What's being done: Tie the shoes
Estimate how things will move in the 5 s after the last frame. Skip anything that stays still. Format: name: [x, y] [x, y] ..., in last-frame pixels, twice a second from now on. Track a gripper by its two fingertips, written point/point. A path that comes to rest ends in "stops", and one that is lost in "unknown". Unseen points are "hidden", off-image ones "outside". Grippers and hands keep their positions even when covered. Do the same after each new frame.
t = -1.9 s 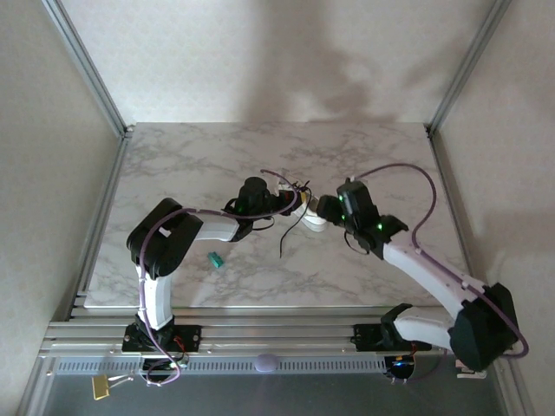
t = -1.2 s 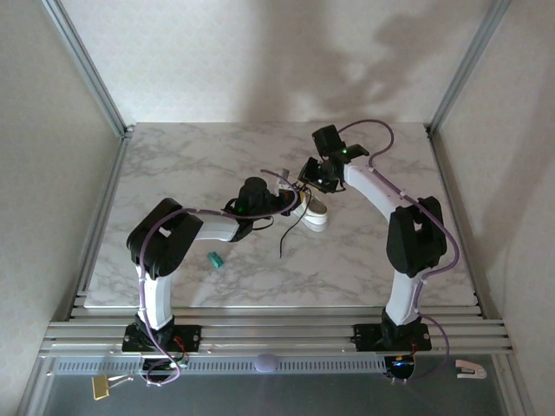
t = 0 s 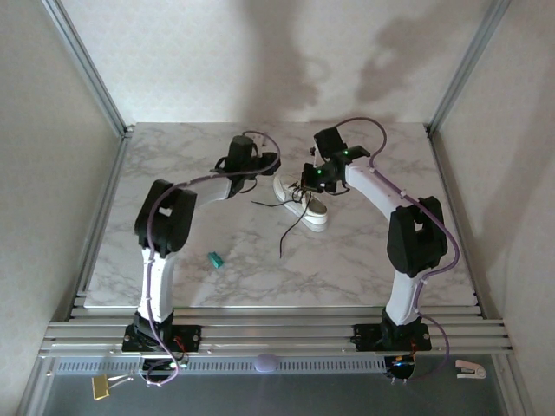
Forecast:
white sneaker: [302, 204] [302, 205] [310, 211] [310, 212] [310, 212] [310, 212] [310, 212] [311, 213] [312, 214] stops
black shoelace: [293, 205] [293, 206] [304, 218] [307, 217] [310, 216] stops
robot's left gripper: [275, 159]/[280, 158] [282, 170]/[291, 169] [281, 192]/[286, 191] [272, 206]/[281, 207] [285, 248]/[294, 252] [292, 245]/[303, 250] [290, 245]/[298, 248] [296, 247]/[296, 247] [299, 231]/[300, 232] [287, 208]/[288, 208] [295, 184]/[295, 185]
robot's right gripper: [305, 187]/[305, 187] [305, 188]/[305, 188] [309, 193]/[309, 193] [320, 198]/[320, 198] [322, 197]/[322, 197] [325, 196]/[325, 196] [326, 199]/[326, 199] [326, 200]/[326, 200] [325, 195]/[325, 195] [323, 196]/[323, 196] [323, 200]/[323, 200]

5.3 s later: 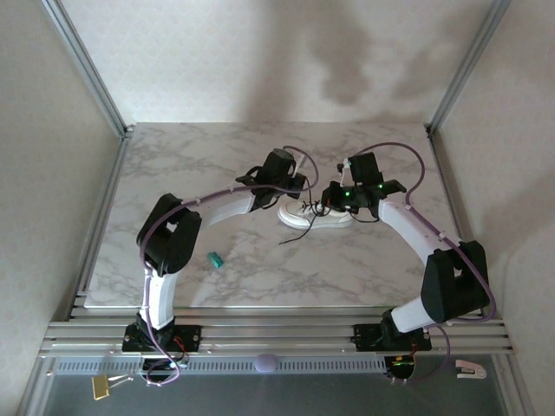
robot's left gripper: [300, 178]/[301, 178] [313, 176]/[314, 177] [322, 169]/[322, 169] [325, 175]/[325, 175] [325, 178]/[329, 179] [290, 169]/[303, 170] [297, 193]/[306, 194] [309, 204]/[317, 205] [314, 202]/[322, 202] stops
robot's right gripper: [323, 201]/[323, 201] [323, 203]/[323, 203] [323, 202]/[323, 202] [323, 202]/[323, 202] [322, 202]/[322, 202] [326, 203]/[326, 203] [329, 201]/[329, 201] [331, 202]/[331, 202] [331, 203]/[331, 203] [331, 204]/[331, 204] [335, 205]/[335, 205]

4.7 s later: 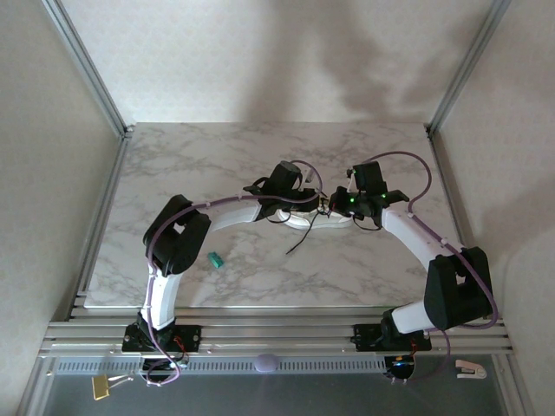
robot's left gripper: [318, 202]/[319, 202] [313, 203]/[314, 203] [309, 203]/[309, 203] [307, 207]/[307, 207] [302, 204]/[310, 205] [310, 197]/[317, 197] [315, 205]/[321, 205] [314, 206]/[321, 207] [312, 208]/[319, 208] stops

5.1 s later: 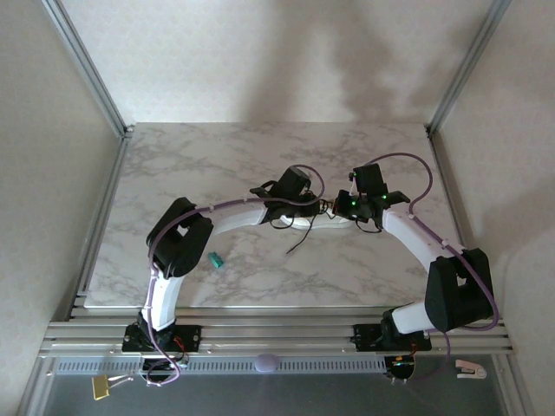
white sneaker: [317, 215] [319, 213] [319, 213] [322, 213] [323, 214] [324, 214] [326, 215] stops
robot's left gripper: [310, 207]/[317, 206] [314, 206]/[316, 205] [316, 204]/[317, 204] [312, 205]/[312, 205] [309, 207]/[309, 207] [302, 207]/[302, 207] [307, 206]/[307, 206] [307, 213]/[307, 214] [304, 212]/[304, 212] [302, 204]/[310, 217] [304, 194]/[312, 203]
robot's right gripper: [337, 208]/[337, 208] [337, 207]/[337, 207] [337, 207]/[337, 207] [343, 208]/[343, 208] [349, 207]/[349, 207] [349, 207]/[349, 207] [347, 206]/[347, 206] [350, 201]/[350, 201] [354, 202]/[354, 202] [346, 201]/[346, 201] [344, 200]/[344, 200]

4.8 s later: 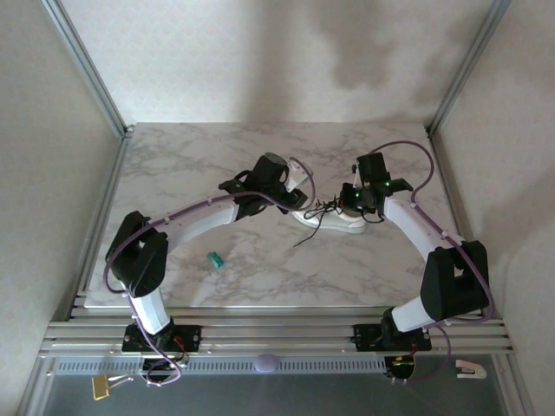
white sneaker: [329, 217] [329, 217] [330, 217] [330, 217] [330, 217] [330, 218] [324, 220] [323, 223] [322, 222] [322, 223] [318, 224]
black shoelace: [321, 213] [322, 213] [322, 213] [322, 213] [322, 213] [323, 214] [320, 220] [320, 223] [320, 223] [322, 224] [323, 226]
robot's left gripper: [296, 187]/[305, 196] [308, 210]/[315, 218] [311, 211]/[319, 219] [312, 205]/[321, 214] [315, 204]/[323, 212] [318, 208]/[319, 209] [314, 219]/[314, 219] [310, 218]/[316, 226] [296, 197]/[305, 203] [287, 204]/[296, 207] [289, 218]/[297, 221]
robot's right gripper: [344, 201]/[344, 201] [342, 200]/[342, 200] [341, 202]/[341, 202] [341, 202]/[341, 202] [340, 202]/[340, 202] [339, 202]/[339, 202] [341, 202]/[341, 202] [334, 205]/[334, 205] [339, 210]/[339, 210] [346, 219]/[346, 219] [337, 217]/[337, 217]

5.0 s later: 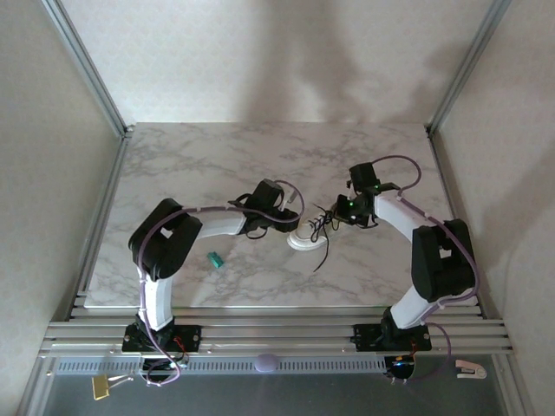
robot's left gripper: [289, 218]/[297, 221] [293, 233]/[303, 237] [295, 210]/[309, 221] [302, 213]/[311, 221] [304, 223]/[304, 223] [295, 227]/[295, 227] [282, 219]/[282, 220] [277, 217]/[277, 217] [273, 203]/[284, 208] [294, 193]/[302, 198] [302, 193]/[309, 200]
robot's right gripper: [337, 218]/[337, 218] [326, 208]/[326, 208] [329, 202]/[329, 202] [327, 203]/[327, 203] [327, 201]/[327, 201] [328, 201]/[328, 201] [328, 200]/[328, 200] [328, 200]/[328, 200] [327, 199]/[327, 199] stops

